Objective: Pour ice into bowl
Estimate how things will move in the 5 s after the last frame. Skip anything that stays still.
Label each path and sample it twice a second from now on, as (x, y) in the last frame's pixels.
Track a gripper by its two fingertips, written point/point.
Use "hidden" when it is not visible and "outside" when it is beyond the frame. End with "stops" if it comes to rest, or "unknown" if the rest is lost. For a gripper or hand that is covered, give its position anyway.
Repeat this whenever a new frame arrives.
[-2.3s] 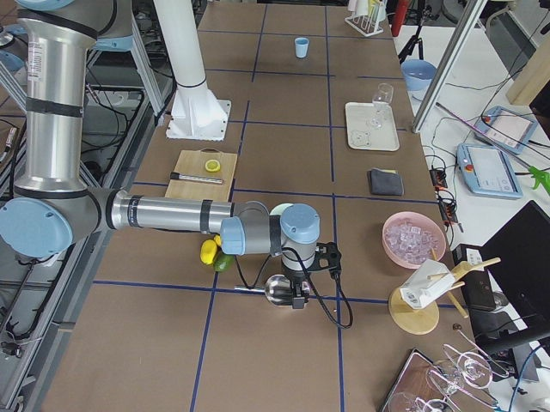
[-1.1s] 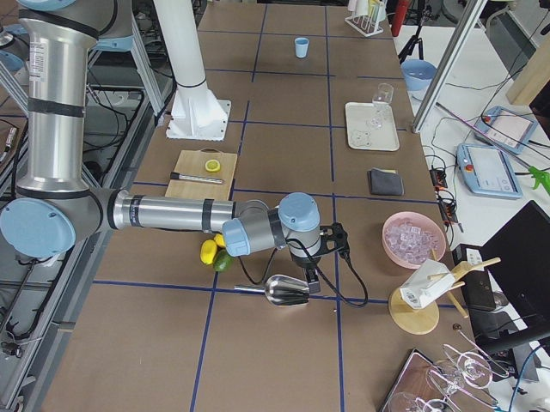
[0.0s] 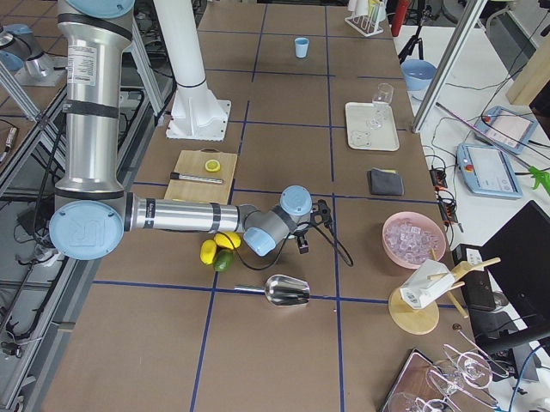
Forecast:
robot's right gripper: (295, 224)/(302, 247) (296, 230)/(300, 240) (312, 209)/(312, 210) (320, 149)/(320, 150) (310, 109)/(310, 110) (301, 101)/(301, 102) (302, 98)/(302, 107) (317, 111)/(320, 125) (336, 166)/(348, 182) (317, 235)/(332, 258) (302, 255)/(308, 284)

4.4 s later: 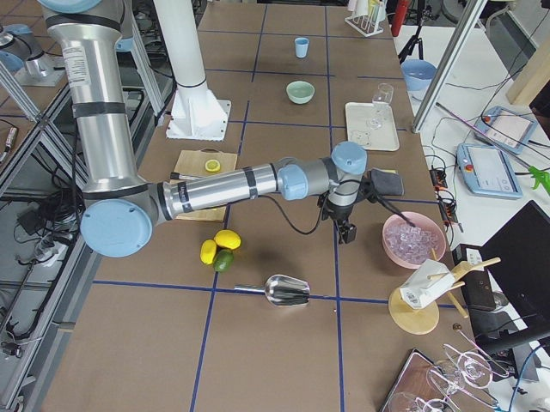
robot's left gripper: outside outside (326, 3)/(318, 9) (310, 19)/(304, 24) (300, 30)/(295, 37) (292, 40)/(290, 47) (297, 42)/(296, 50) (300, 45)/(298, 54) stops
robot's right gripper: (325, 220)/(341, 241) (301, 255)/(309, 283) stops

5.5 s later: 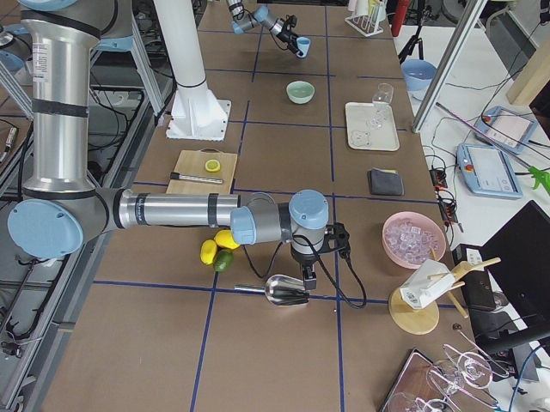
light blue cup: (302, 47) (303, 47) (304, 46) (305, 44) (309, 43) (312, 41) (312, 48) (308, 59) (306, 67) stops
robot's left gripper: (303, 47)/(302, 56) (304, 48)/(302, 57) (304, 49)/(303, 56) (308, 47)/(304, 55) (314, 47)/(309, 55) (318, 45)/(312, 55) (323, 44)/(318, 55) (320, 58)/(314, 69) (314, 70)/(308, 80) (314, 70)/(308, 79) (316, 68)/(310, 76)

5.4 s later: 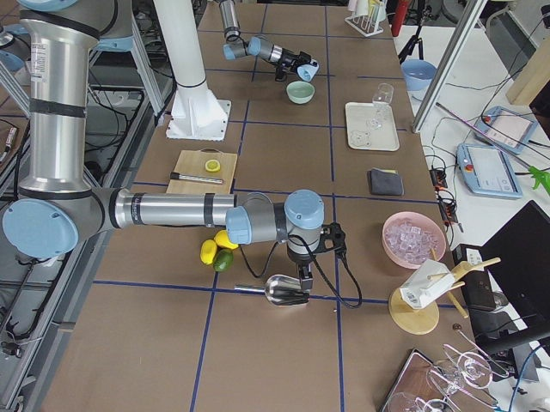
light blue cup: (308, 70) (307, 70) (307, 70) (307, 69) (306, 66) (301, 63) (297, 61) (297, 61) (298, 57) (301, 48) (304, 40)
robot's left gripper: (316, 67)/(311, 73) (315, 67)/(311, 72) (315, 67)/(311, 71) (315, 66)/(312, 70) (315, 61)/(312, 67) (313, 59)/(309, 70) (306, 62)/(298, 73) (302, 67)/(295, 72) (301, 63)/(297, 66) (306, 44)/(304, 49) (308, 39)/(307, 45)

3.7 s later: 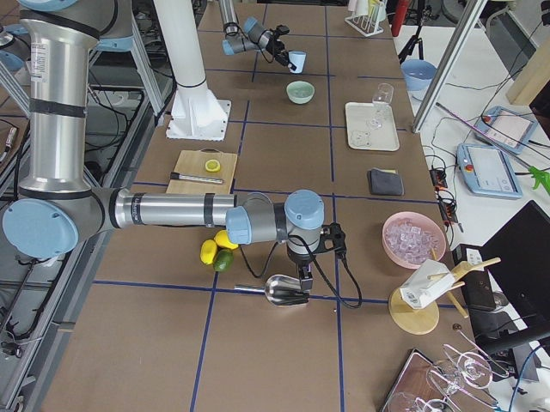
light blue cup: (297, 62) (299, 54) (302, 45) (305, 37) (304, 39) (303, 43) (302, 46) stops
robot's left gripper: (301, 68)/(296, 71) (303, 57)/(299, 60) (308, 41)/(306, 46) (308, 39)/(307, 45) (308, 40)/(307, 46) (306, 45)/(305, 52) (304, 47)/(302, 54) (303, 45)/(301, 54) (303, 44)/(300, 53) (305, 40)/(301, 50) (312, 32)/(308, 42)

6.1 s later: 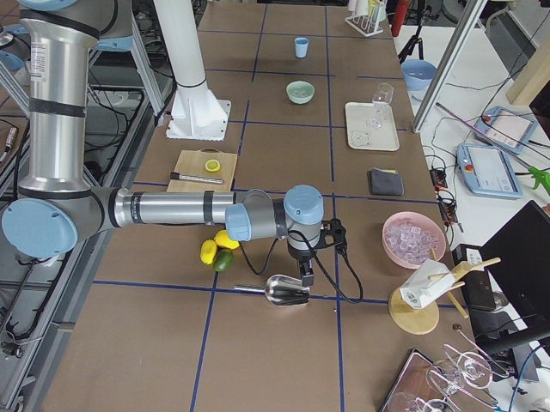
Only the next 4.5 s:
light green bowl: (300, 92) (300, 92) (300, 92) (300, 92) (300, 92) (300, 92) (300, 92) (301, 91) (306, 86) (318, 96)
robot's left gripper: outside/(315, 3) outside outside outside outside stops
robot's right gripper: (299, 252)/(305, 281) (303, 245)/(308, 273) (308, 213)/(316, 239) (319, 153)/(325, 175) (316, 109)/(319, 127) (316, 85)/(316, 101) (308, 90)/(307, 103) (303, 100)/(303, 106) (306, 96)/(306, 97) (317, 108)/(317, 108)

